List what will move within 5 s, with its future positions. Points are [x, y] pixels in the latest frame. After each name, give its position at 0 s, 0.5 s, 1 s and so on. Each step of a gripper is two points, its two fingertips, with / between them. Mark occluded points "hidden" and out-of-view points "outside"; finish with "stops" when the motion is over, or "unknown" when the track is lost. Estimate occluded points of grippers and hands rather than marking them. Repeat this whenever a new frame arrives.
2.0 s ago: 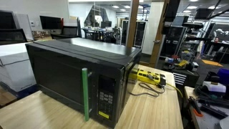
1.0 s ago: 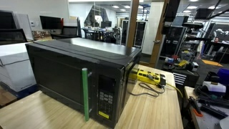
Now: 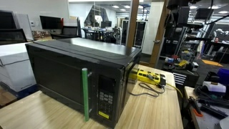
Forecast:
black robot gripper: [166, 37]/[180, 38] [170, 40]/[192, 42] [171, 44]/[193, 46] [171, 48]/[192, 51] [169, 54]/[189, 57] [159, 65]/[177, 68] [155, 71]/[171, 73] [151, 74]/[166, 74] [147, 75]/[161, 75] [144, 76]/[159, 76] [146, 76]/[156, 76]

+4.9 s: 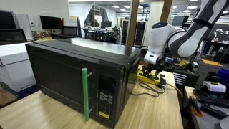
grey power plug with cord: [150, 77] [154, 76] [154, 72] [150, 68] [150, 69] [152, 71] stops
black robot gripper: [146, 76]/[156, 77] [150, 74]/[156, 74] [151, 71]/[156, 71] [148, 67]/[152, 67] [148, 68]/[153, 68] [150, 70]/[155, 71] [149, 71]/[157, 72] [148, 70]/[159, 72] [148, 67]/[159, 67] [147, 64]/[160, 64] [148, 65]/[162, 65]

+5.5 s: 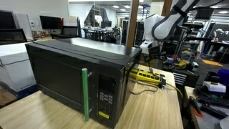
grey power plug with cord: [151, 70] [151, 70] [151, 71] [153, 71] [154, 72] stops
black robot gripper: [149, 67]/[163, 66] [149, 68]/[163, 66] [150, 69]/[165, 68] [151, 71]/[166, 69] [152, 71]/[166, 70] [153, 72]/[164, 71] [153, 73]/[162, 73] [153, 73]/[161, 73] [151, 72]/[161, 72] [150, 71]/[162, 71] [152, 69]/[166, 69]

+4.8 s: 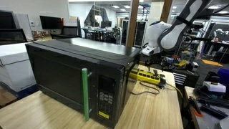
black robot gripper: [149, 71]/[162, 71] [156, 65]/[170, 65] [158, 59]/[172, 59] [155, 56]/[169, 56] [154, 59]/[168, 59] [154, 63]/[169, 63] [154, 67]/[169, 66] [153, 69]/[167, 69] [152, 71]/[165, 71] [154, 72]/[162, 72] [155, 72]/[160, 72]

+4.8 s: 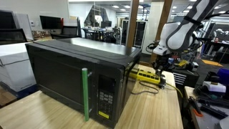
grey power plug with cord: [157, 72] [156, 71] [153, 71] [152, 71] [152, 71] [152, 71] [152, 70] [153, 70] [154, 70] [155, 68] [156, 64]
black robot gripper: [156, 72]/[161, 72] [154, 72]/[159, 72] [150, 71]/[157, 73] [146, 70]/[157, 72] [144, 70]/[157, 72] [147, 71]/[160, 73] [147, 71]/[159, 73] [149, 71]/[158, 72] [150, 70]/[157, 71] [151, 69]/[157, 69] [153, 65]/[158, 65]

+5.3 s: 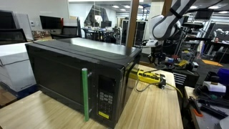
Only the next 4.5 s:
grey power plug with cord: [156, 62] [159, 60] [158, 65] [159, 60] [161, 60] [167, 60] [170, 60] [171, 60] [171, 60] [168, 63]
black robot gripper: [153, 63]/[159, 63] [156, 61]/[161, 61] [155, 68]/[160, 66] [157, 62]/[161, 61] [158, 61]/[163, 60] [165, 62]/[168, 60] [167, 62]/[171, 60] [169, 61]/[173, 59] [169, 62]/[172, 60] [166, 64]/[169, 62]

